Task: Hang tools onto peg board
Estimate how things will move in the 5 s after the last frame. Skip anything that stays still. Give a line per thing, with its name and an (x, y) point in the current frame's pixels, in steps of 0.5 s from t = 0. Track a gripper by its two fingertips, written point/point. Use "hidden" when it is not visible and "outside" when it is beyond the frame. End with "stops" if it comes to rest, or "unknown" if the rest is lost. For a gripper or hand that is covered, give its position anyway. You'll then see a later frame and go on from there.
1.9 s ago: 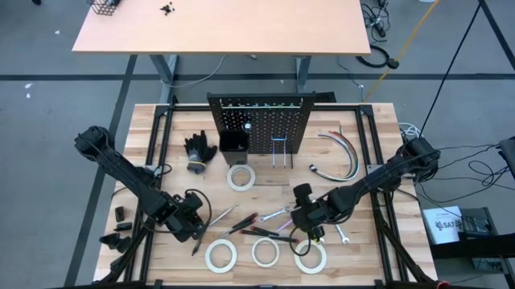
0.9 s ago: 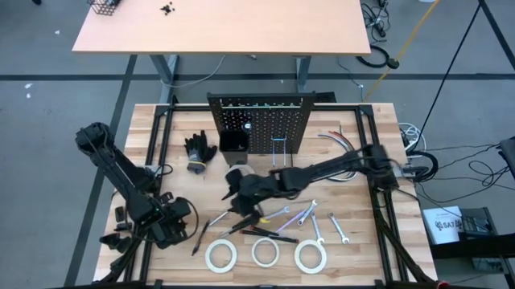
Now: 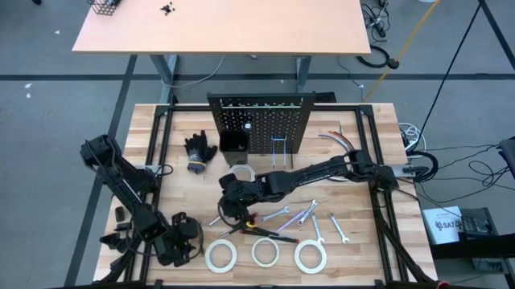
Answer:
dark brown pen: (200, 238) (202, 238) hidden hidden hidden hidden hidden hidden hidden hidden (212, 217)
robot's left gripper: (195, 238)/(196, 248) (203, 231)/(204, 242) (218, 213)/(219, 223) (226, 210)/(228, 221) (211, 205)/(214, 214) (215, 196)/(218, 205) (223, 198)/(226, 206) (218, 199)/(221, 208) (210, 207)/(213, 216) stops
robot's right gripper: (223, 213)/(219, 203) (229, 214)/(226, 204) (235, 215)/(231, 205) (232, 216)/(227, 206) (225, 223)/(219, 214) (229, 223)/(222, 216) (232, 229)/(224, 222) (227, 230)/(220, 222) (225, 226)/(219, 218) (226, 227)/(221, 219) (227, 223)/(226, 221)

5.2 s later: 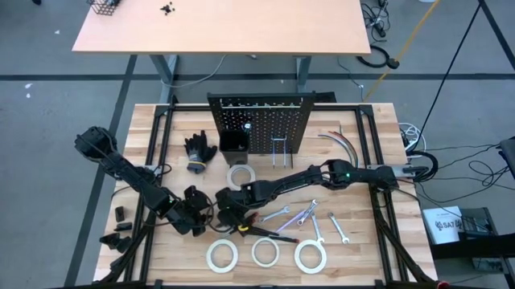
dark brown pen: (212, 217) (214, 216) (216, 215) (217, 214) (218, 214) (218, 213) (218, 212) (224, 210) (232, 203) (228, 200) (222, 204)
robot's left gripper: (211, 207)/(213, 216) (210, 209)/(212, 218) (211, 209)/(214, 219) (212, 210)/(214, 219) (212, 209)/(214, 218) (213, 206)/(215, 216) (214, 203)/(215, 213) (210, 193)/(213, 203) (204, 183)/(203, 193) (198, 191)/(194, 204) (210, 188)/(207, 201)
robot's right gripper: (227, 219)/(226, 219) (229, 214)/(229, 214) (229, 215)/(227, 209) (239, 212)/(237, 206) (244, 206)/(243, 204) (248, 208)/(247, 207) (246, 206)/(246, 205) (245, 209)/(245, 207) (244, 199)/(244, 198) (248, 196)/(247, 195) (244, 191)/(244, 190)

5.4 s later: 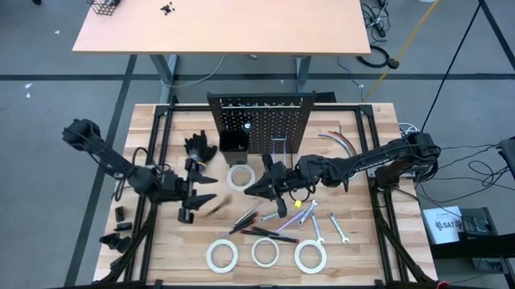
dark brown pen: (216, 208) (186, 225) (156, 242) hidden hidden hidden hidden (159, 240) hidden hidden hidden
robot's left gripper: (218, 181)/(217, 195) (221, 195)/(218, 208) (185, 227)/(186, 234) (158, 235)/(159, 243) (153, 233)/(153, 242) (153, 233)/(153, 241) (166, 229)/(166, 238) (178, 228)/(177, 236) (156, 233)/(155, 242) (155, 237)/(153, 245) (175, 242)/(173, 250)
robot's right gripper: (244, 191)/(244, 191) (248, 197)/(248, 197) (248, 202)/(248, 202) (246, 203)/(246, 203) (247, 204)/(247, 204) (248, 208)/(248, 208) (248, 210)/(248, 210) (248, 210)/(248, 210) (249, 213)/(249, 213) stops

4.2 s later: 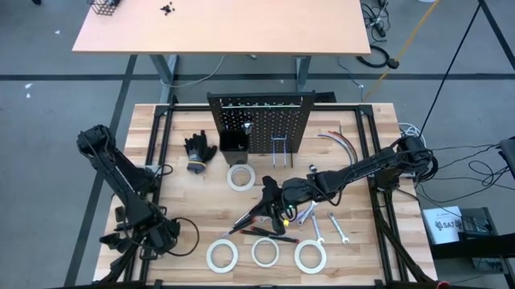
dark brown pen: hidden hidden hidden (182, 250) (186, 247) (190, 243) (196, 240) (204, 234) (219, 219) stops
robot's left gripper: (156, 236)/(154, 245) (155, 238)/(153, 247) (179, 237)/(177, 246) (174, 240)/(171, 249) (175, 239)/(171, 247) (184, 234)/(181, 242) (196, 226)/(194, 235) (203, 222)/(201, 230) (217, 207)/(217, 215) (221, 208)/(221, 216) (211, 200)/(211, 209)
robot's right gripper: (250, 214)/(250, 214) (250, 215)/(250, 215) (249, 212)/(249, 212) (249, 211)/(249, 211) (249, 211)/(249, 211) (249, 210)/(249, 210) (250, 212)/(250, 212) (251, 216)/(251, 216) (251, 216)/(251, 216) (250, 212)/(250, 212) (238, 220)/(239, 215)

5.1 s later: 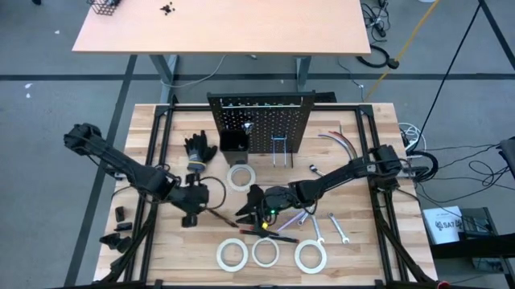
robot's left gripper: (206, 199)/(206, 208) (199, 204)/(198, 213) (200, 210)/(198, 218) (202, 212)/(200, 221) (203, 211)/(200, 220) (203, 210)/(201, 219) (204, 210)/(202, 218) (204, 209)/(202, 218) (205, 208)/(203, 216) (211, 204)/(209, 213) (211, 208)/(208, 216)
robot's right gripper: (234, 222)/(234, 216) (219, 217)/(220, 212) (217, 217)/(219, 213) (221, 217)/(224, 211) (221, 216)/(224, 211) (222, 217)/(224, 212) (225, 221)/(227, 216) (231, 216)/(232, 213) (232, 214)/(232, 214) (229, 213)/(229, 212) (226, 216)/(226, 215)

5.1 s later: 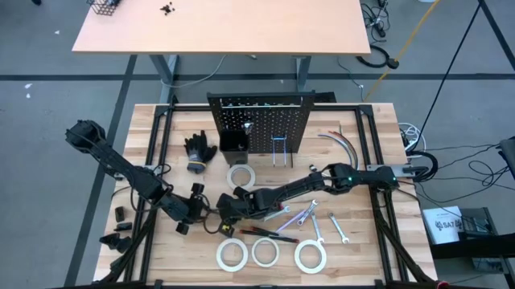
dark brown pen: (218, 211) (218, 213) (218, 213) (220, 216) (221, 219) (221, 225) stops
robot's left gripper: (211, 209)/(208, 218) (212, 210)/(210, 218) (210, 213)/(208, 218) (209, 215)/(209, 216) (208, 218)/(207, 219) (203, 225)/(202, 226) (205, 222)/(205, 222) (205, 221)/(205, 222) (204, 223)/(204, 224) (207, 220)/(205, 224) (208, 219)/(205, 225)
robot's right gripper: (225, 216)/(225, 215) (223, 216)/(224, 215) (223, 217)/(224, 214) (225, 223)/(226, 219) (228, 221)/(228, 217) (233, 228)/(232, 220) (229, 227)/(227, 219) (228, 225)/(227, 218) (229, 222)/(229, 220) (230, 227)/(230, 225) (230, 229)/(231, 227)

